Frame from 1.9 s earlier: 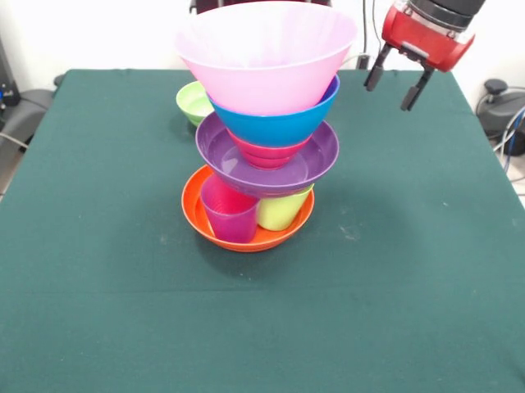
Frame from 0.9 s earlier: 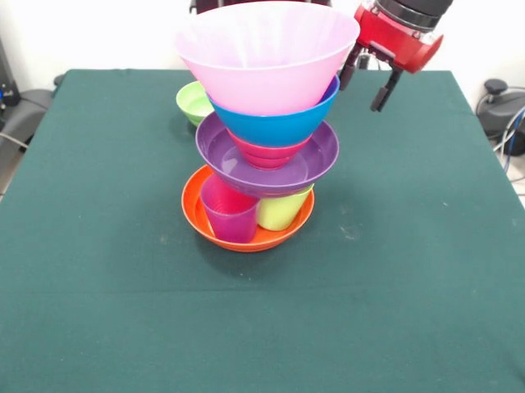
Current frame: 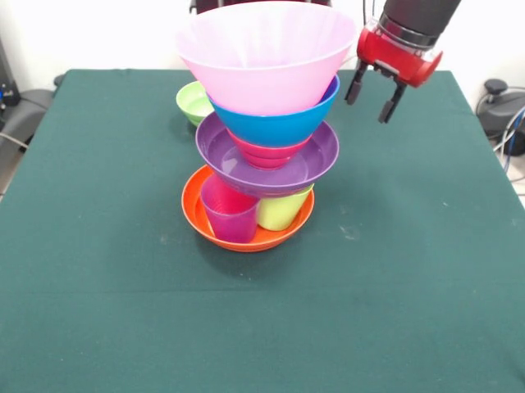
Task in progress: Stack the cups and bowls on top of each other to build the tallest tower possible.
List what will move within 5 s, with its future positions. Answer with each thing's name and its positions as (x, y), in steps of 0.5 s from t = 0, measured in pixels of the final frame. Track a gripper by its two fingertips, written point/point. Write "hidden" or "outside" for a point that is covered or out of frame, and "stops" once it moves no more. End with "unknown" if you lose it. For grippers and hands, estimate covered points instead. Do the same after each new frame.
gripper: (380, 119)/(355, 105) (370, 118)/(348, 105) (361, 103)/(340, 90) (351, 91)/(331, 77) (322, 94)/(303, 81) (293, 89)/(275, 75) (274, 79)/(256, 64) (256, 73)/(237, 58) (244, 76)/(225, 62) (233, 82)/(214, 69) (224, 85)/(205, 72)

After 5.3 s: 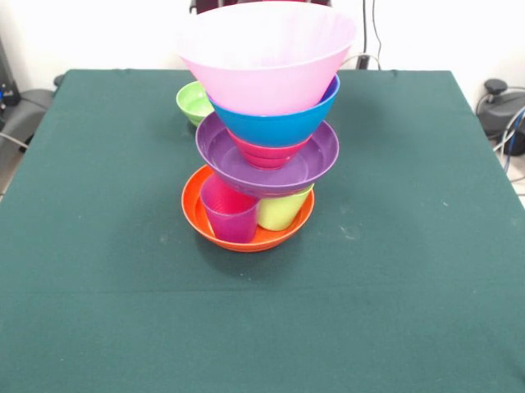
small green bowl: (208, 105) (208, 105) (208, 105) (208, 105) (208, 105) (208, 105) (205, 106) (204, 106) (207, 108) (212, 111) (215, 115)
gripper: (222, 88)/(203, 76) (222, 94)/(203, 83) (221, 95)/(202, 84) (219, 94)/(200, 84) (224, 100)/(204, 91) (230, 104)/(210, 95) (226, 99)/(205, 90) (222, 92)/(201, 82) (233, 96)/(211, 87) (246, 97)/(224, 88) (255, 92)/(233, 84)

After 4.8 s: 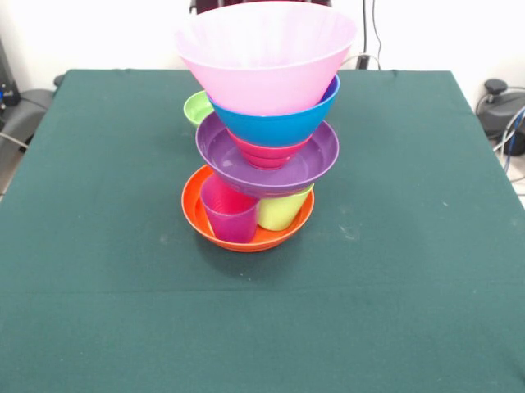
gripper: (253, 95)/(230, 87) (256, 85)/(234, 76) (266, 78)/(243, 70) (268, 76)/(245, 70) (260, 87)/(238, 81) (253, 96)/(231, 90) (247, 101)/(226, 96) (228, 95)/(227, 95) (226, 97)/(226, 97) (217, 88)/(217, 88) (221, 87)/(219, 86)

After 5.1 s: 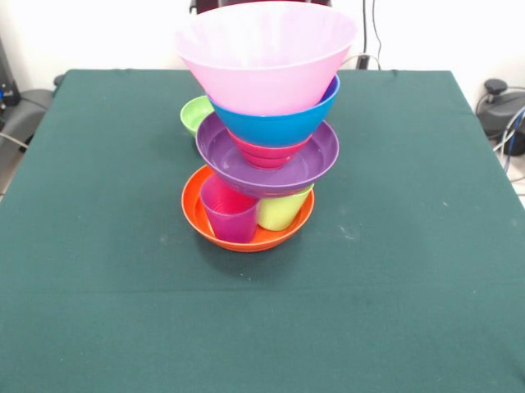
gripper: (223, 87)/(218, 85) (236, 92)/(214, 85) (243, 98)/(221, 91) (254, 105)/(232, 99) (250, 105)/(229, 99) (240, 105)/(220, 100) (226, 106)/(205, 99) (216, 106)/(208, 104) (209, 106)/(204, 104) (213, 105)/(192, 98) (224, 105)/(204, 98)

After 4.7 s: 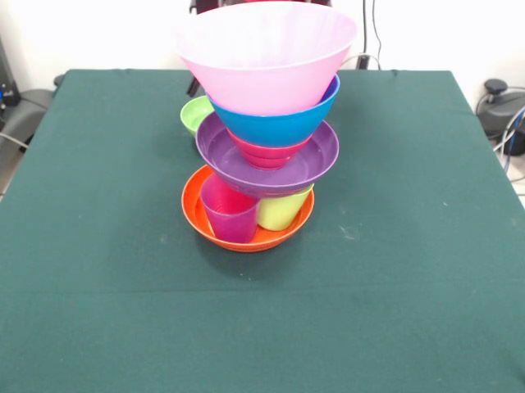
small green bowl: (212, 120) (213, 122) (211, 123) (209, 125) (209, 126) (216, 131) (216, 130) (219, 130) (223, 127) (221, 127) (211, 115)
gripper: (217, 104)/(197, 97) (226, 105)/(205, 97) (231, 103)/(209, 95) (229, 97)/(206, 88) (231, 97)/(208, 88) (252, 117)/(229, 111) (268, 128)/(245, 124) (276, 126)/(253, 122) (274, 126)/(253, 122) (258, 123)/(258, 123) (255, 119)/(255, 119)

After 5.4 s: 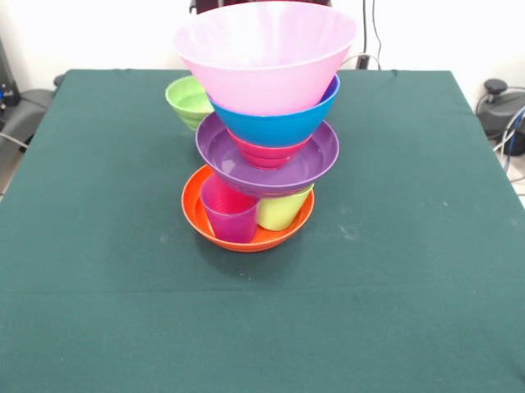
small green bowl: (201, 103) (177, 70) (149, 41) (117, 19) (120, 6) (132, 1) (156, 0) (175, 0) (185, 0) (199, 0) (212, 0)
gripper: (241, 101)/(241, 101) (217, 71)/(217, 71) (188, 39)/(188, 39) (155, 18)/(155, 18) (160, 0)/(160, 0) outside outside outside outside outside outside

